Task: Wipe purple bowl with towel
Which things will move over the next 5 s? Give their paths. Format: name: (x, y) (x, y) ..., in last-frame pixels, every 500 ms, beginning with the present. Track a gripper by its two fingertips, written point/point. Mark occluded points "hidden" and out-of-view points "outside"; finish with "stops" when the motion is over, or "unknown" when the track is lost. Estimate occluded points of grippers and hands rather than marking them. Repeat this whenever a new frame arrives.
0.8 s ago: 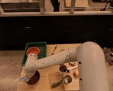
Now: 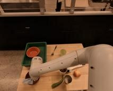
light blue-grey towel: (29, 81) (27, 79) (26, 76) (24, 78) (27, 81) (30, 79) (27, 78) (25, 77) (24, 77) (27, 79) (30, 78)
dark purple bowl: (32, 78) (33, 77) (33, 76) (34, 75) (32, 76) stops
robot's right gripper: (31, 79)/(30, 78) (34, 74)/(33, 73) (30, 71)/(29, 71) (26, 75)/(25, 74) (29, 78)/(28, 77) (32, 76)/(31, 75) (34, 71)/(33, 70) (29, 71)/(28, 70) (25, 74)/(24, 74) (30, 77)/(29, 77) (33, 76)/(32, 75)

